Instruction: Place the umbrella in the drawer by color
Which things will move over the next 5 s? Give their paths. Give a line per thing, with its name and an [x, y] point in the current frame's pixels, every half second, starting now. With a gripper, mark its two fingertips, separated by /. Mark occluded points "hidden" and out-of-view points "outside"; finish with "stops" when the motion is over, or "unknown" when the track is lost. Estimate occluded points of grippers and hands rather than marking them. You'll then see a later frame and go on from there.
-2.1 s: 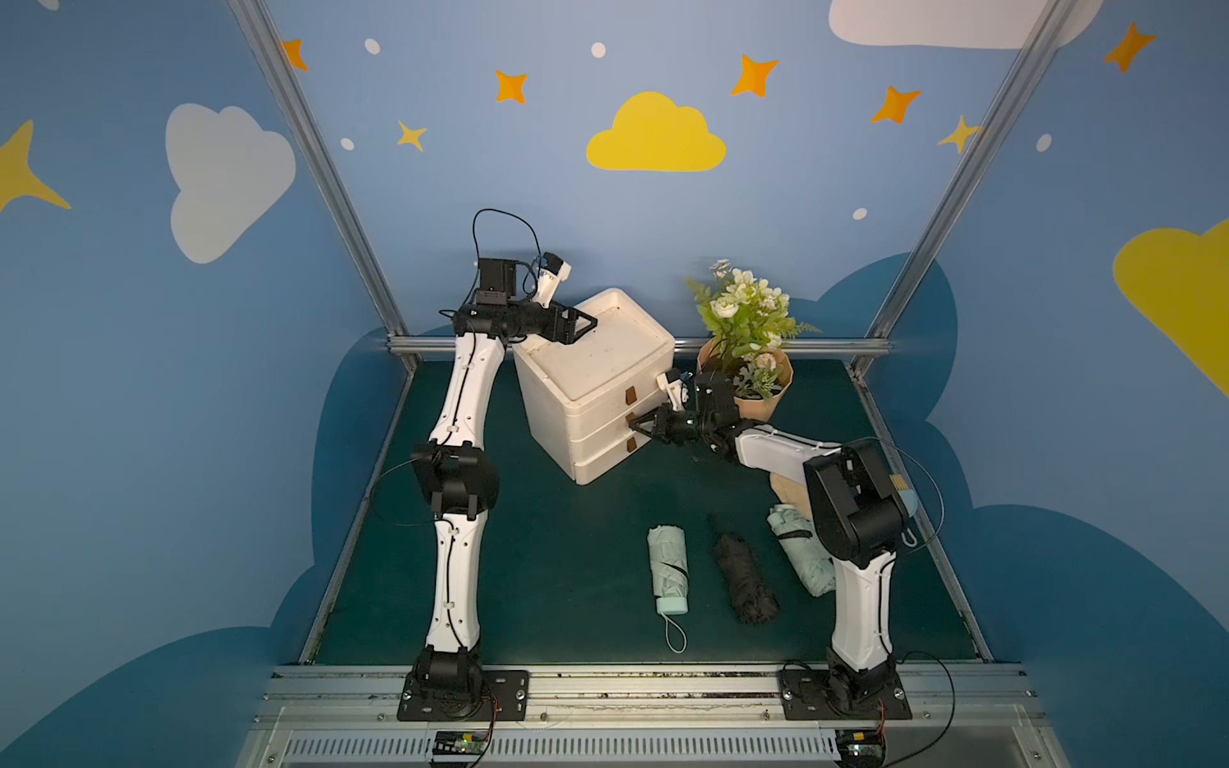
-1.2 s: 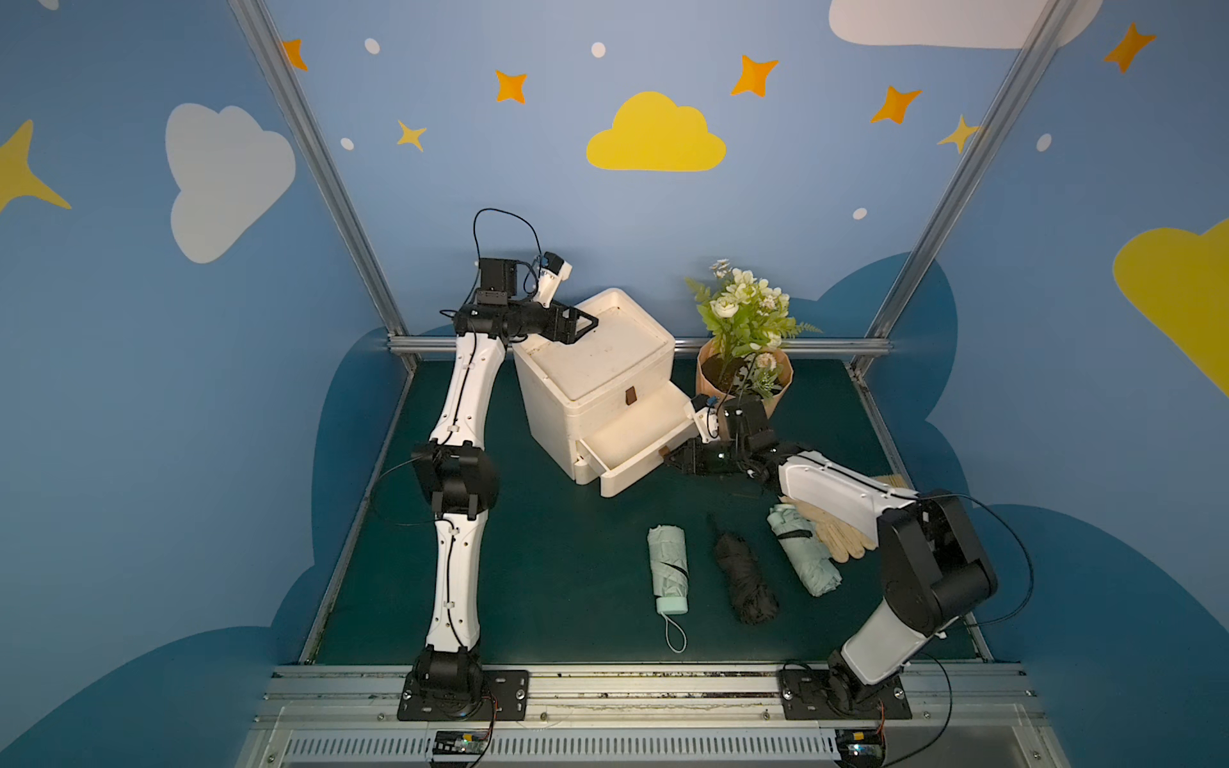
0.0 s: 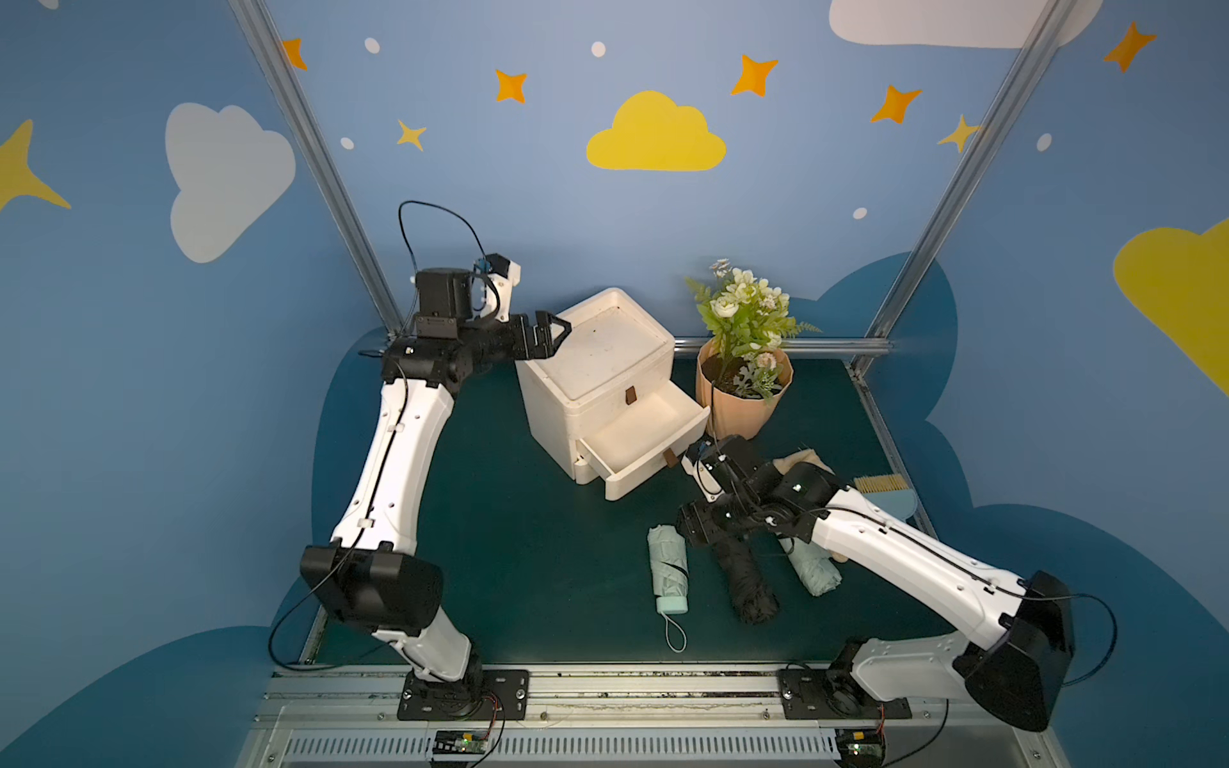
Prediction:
mint umbrella with wrist loop: [668, 570] [668, 570] [668, 570] [678, 566] [696, 543] [699, 485] [693, 472] [688, 463] [660, 436] [639, 414] [644, 415]
left gripper: [572, 328]/[570, 324] [543, 420]/[540, 415] [540, 424]/[536, 419] [547, 423]/[543, 417] [587, 441]/[586, 431] [661, 477]/[665, 457] [702, 499]/[704, 465] [694, 484]/[695, 455] [671, 448]/[663, 427] [654, 419]/[639, 406] [658, 424]/[644, 410]
right gripper: [680, 534]/[686, 507] [653, 577]/[686, 566] [649, 578]/[682, 568] [666, 578]/[690, 570] [684, 558]/[704, 547] [685, 507]/[697, 495] [684, 498]/[696, 485] [692, 495]/[702, 480] [725, 492]/[726, 469] [753, 491]/[747, 462] [762, 497]/[758, 468]

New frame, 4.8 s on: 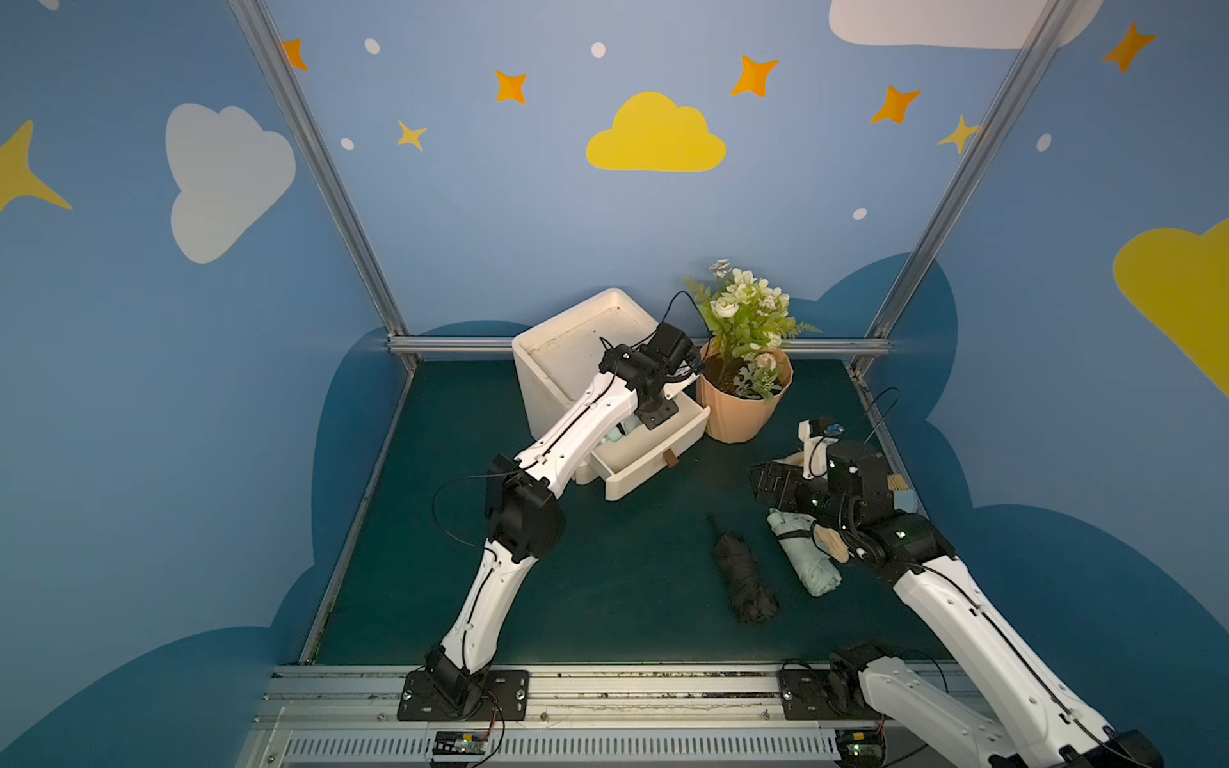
mint umbrella with wrist loop: [643, 413] [646, 420] [645, 438] [645, 438] [645, 438] [645, 438] [645, 438] [645, 438] hidden hidden hidden
mint folded umbrella: [803, 549] [803, 549] [803, 549] [803, 549] [801, 551] [792, 546] [776, 482] [745, 452] [722, 440] [721, 440] [700, 436]
left gripper: [657, 422]/[643, 409] [660, 427]/[646, 413] [666, 426]/[649, 413] [665, 399]/[646, 388] [655, 399]/[636, 390] [635, 404]/[624, 390] [626, 440]/[638, 413] [683, 488]/[697, 458] [714, 483]/[718, 451] [713, 475]/[712, 450] [695, 465]/[687, 447]
right gripper: [761, 495]/[755, 467] [766, 501]/[765, 472] [776, 515]/[783, 488] [776, 528]/[805, 515] [776, 538]/[810, 528] [777, 533]/[805, 528] [762, 478]/[774, 463] [737, 447]/[747, 435] [706, 438]/[720, 426] [705, 439]/[720, 424] [730, 440]/[734, 421]

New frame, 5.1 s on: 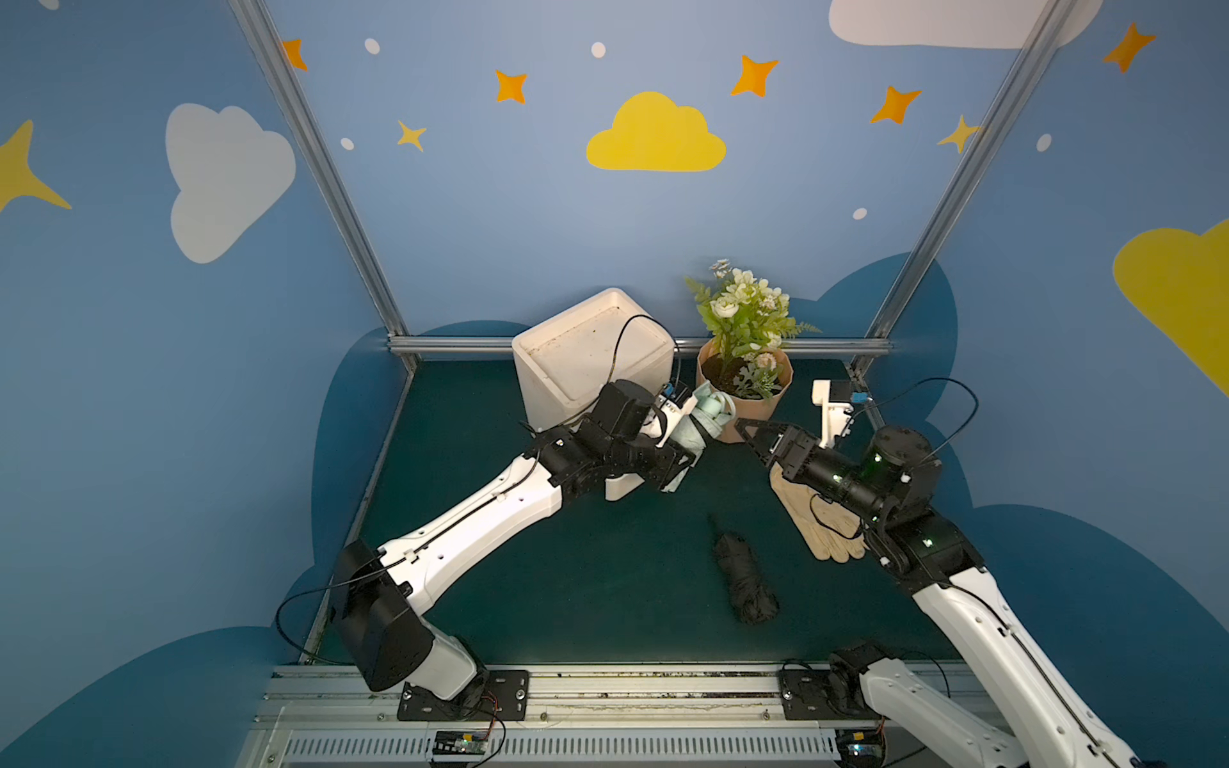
white middle drawer: [634, 428] [634, 428] [634, 428] [634, 428] [634, 429] [636, 430] [639, 434] [639, 433] [628, 422] [621, 415] [611, 405]
mint umbrella with wrist loop: hidden [645, 438] [645, 438] [645, 438] [646, 438] [647, 440] [651, 444] [650, 443] [639, 433] [633, 427] [622, 417]
mint folded umbrella: [691, 434] [643, 409] [643, 411] [643, 411] [643, 412] [643, 413] [641, 415] [627, 424] [619, 421] [613, 415] hidden
left gripper: [688, 463]/[678, 445] [641, 428]/[628, 415] [647, 426]/[634, 413] [647, 426]/[634, 413] [649, 426]/[636, 412] [653, 424]/[639, 411] [653, 426]/[640, 413] [653, 419]/[639, 405] [599, 331]/[595, 320] [577, 325]/[575, 321] [573, 326]/[571, 323]
right gripper: [741, 440]/[739, 420] [761, 472]/[749, 442] [726, 470]/[724, 451] [682, 470]/[682, 457] [668, 458]/[671, 452] [671, 459]/[673, 453] [676, 465]/[678, 459] [675, 464]/[677, 458] [659, 449]/[661, 444] [652, 446]/[654, 440] [643, 435]/[645, 429]

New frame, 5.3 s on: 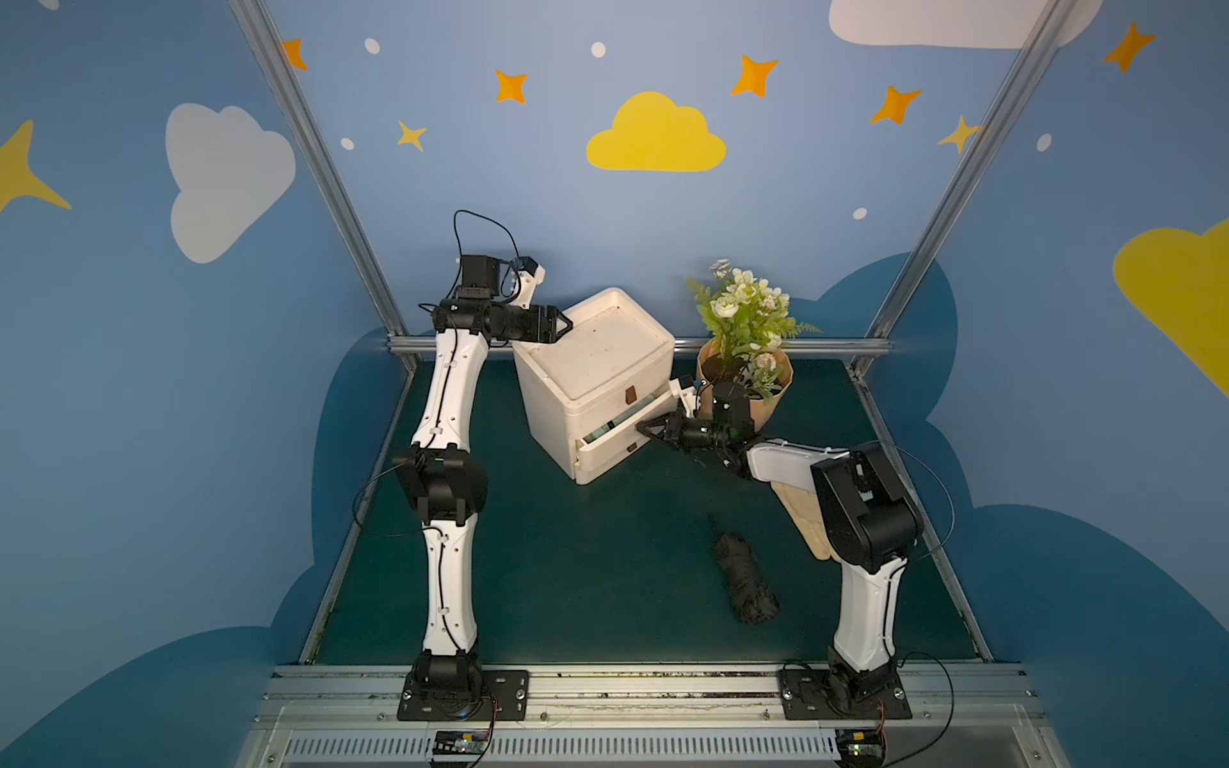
white bottom drawer: [603, 417] [603, 417] [603, 417] [603, 417] [603, 417] [602, 415] [601, 413] [601, 413] [617, 429] [628, 439] [632, 444]
right gripper: [638, 428]/[639, 422] [641, 439]/[642, 431] [644, 450]/[645, 440] [641, 461]/[641, 449] [632, 450]/[634, 441] [627, 444]/[630, 437] [629, 444]/[631, 439] [633, 447]/[635, 441] [648, 456]/[650, 451] [662, 468]/[664, 461] [687, 467]/[687, 455]

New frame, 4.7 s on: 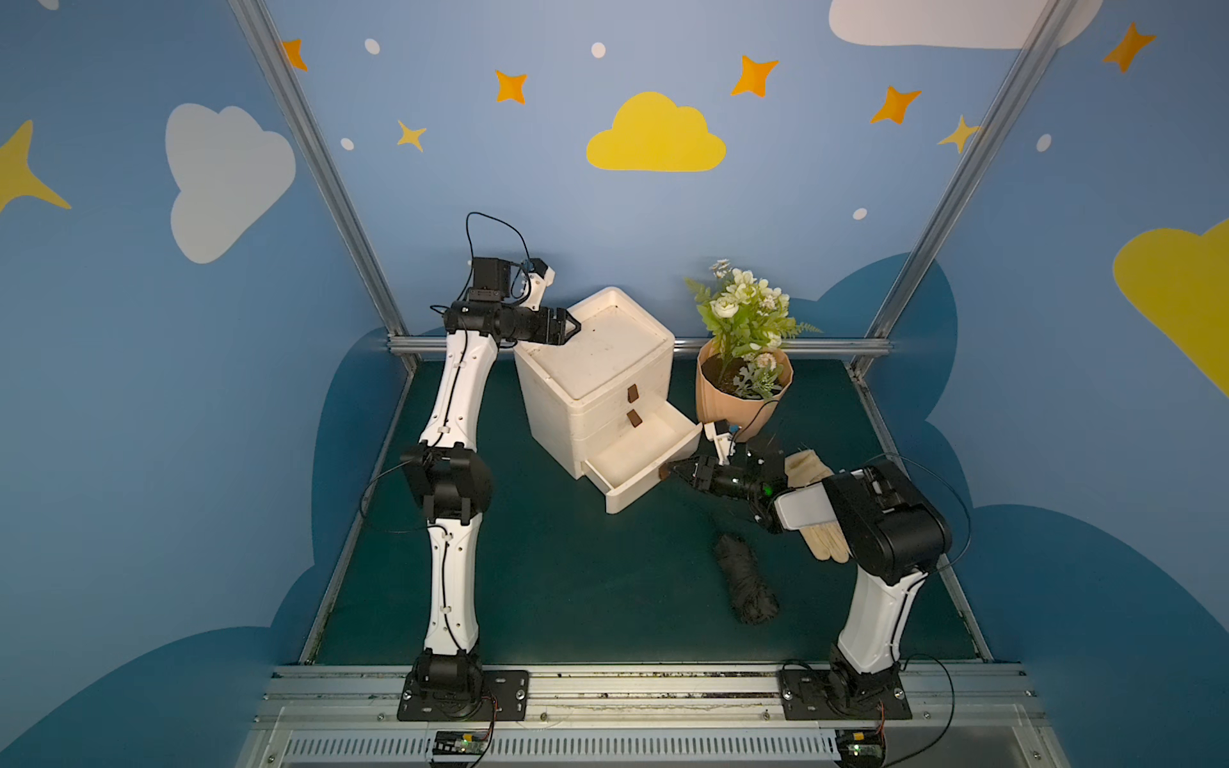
black folded umbrella: [743, 578] [743, 578] [743, 578] [743, 578] [745, 570] [741, 509] [729, 448] [706, 445] [707, 440] [678, 428] [645, 434]
left gripper: [582, 328]/[580, 324] [572, 301]/[570, 296] [568, 380]/[566, 374] [562, 447]/[562, 440] [569, 457]/[567, 449] [586, 459]/[586, 449] [657, 480]/[639, 449] [716, 494]/[697, 458] [720, 480]/[709, 461] [691, 469]/[682, 455] [642, 453]/[628, 440]
right gripper: [668, 472]/[670, 465] [699, 463]/[699, 449] [732, 543]/[741, 522] [725, 569]/[757, 561] [729, 570]/[758, 563] [724, 522]/[739, 509] [710, 470]/[718, 455] [687, 468]/[697, 453] [688, 470]/[695, 445] [716, 455]/[734, 422] [762, 497]/[751, 465]

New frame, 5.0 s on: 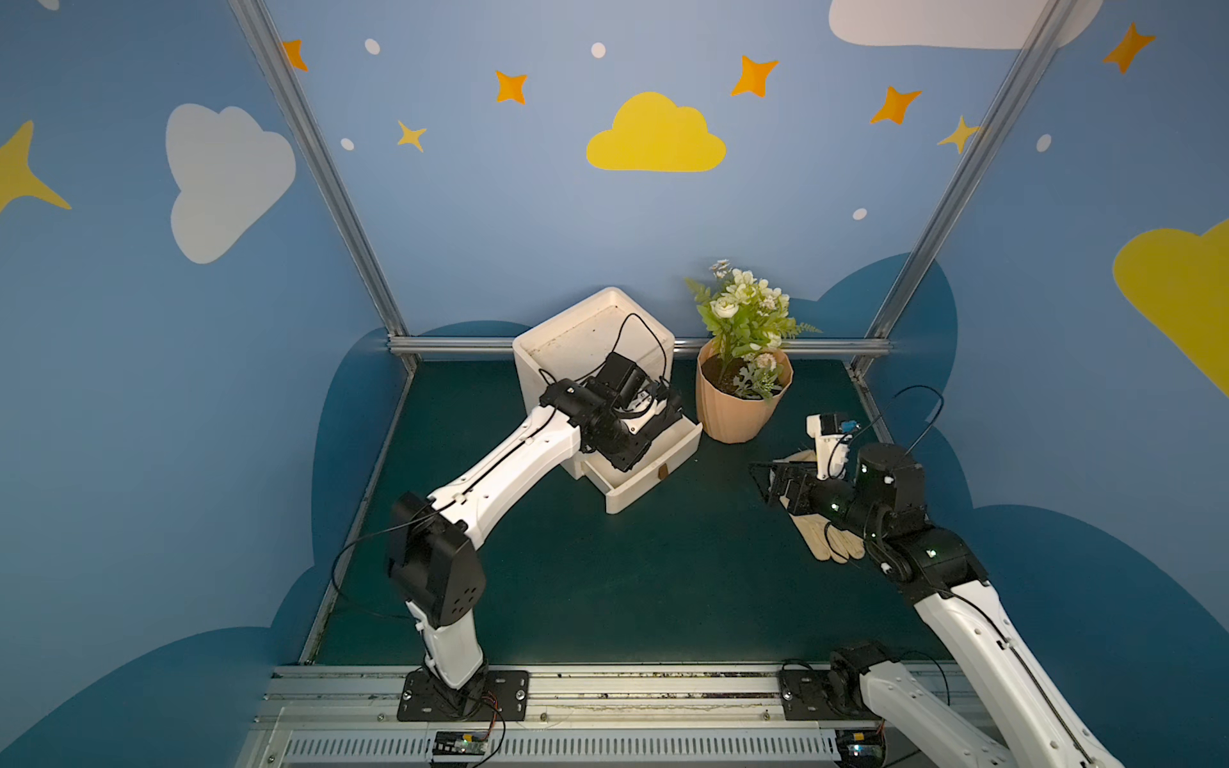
white bottom drawer: [632, 444] [632, 444] [632, 444] [632, 444] [632, 444] [632, 444] [632, 444] [627, 439] [622, 434] [612, 424] [605, 417]
black folded umbrella: [645, 434] [645, 436] [639, 442] [632, 451] [628, 453] [626, 453] [626, 453] [622, 451] [618, 449] [609, 440] hidden
left gripper: [641, 453]/[628, 440] [643, 451]/[630, 438] [643, 451]/[630, 438] [653, 447]/[632, 432] [651, 430]/[634, 417] [566, 353]/[563, 344] [551, 315]/[547, 309] [565, 322]/[562, 317] [578, 328]/[576, 324] stops
right gripper: [762, 497]/[751, 465] [766, 501]/[757, 470] [770, 503]/[761, 470] [761, 507]/[751, 480] [741, 509]/[732, 490] [689, 499]/[688, 490] [680, 482]/[680, 474] [664, 470]/[665, 464] [649, 459]/[651, 453] [639, 449]/[641, 443] [632, 444]/[634, 438]

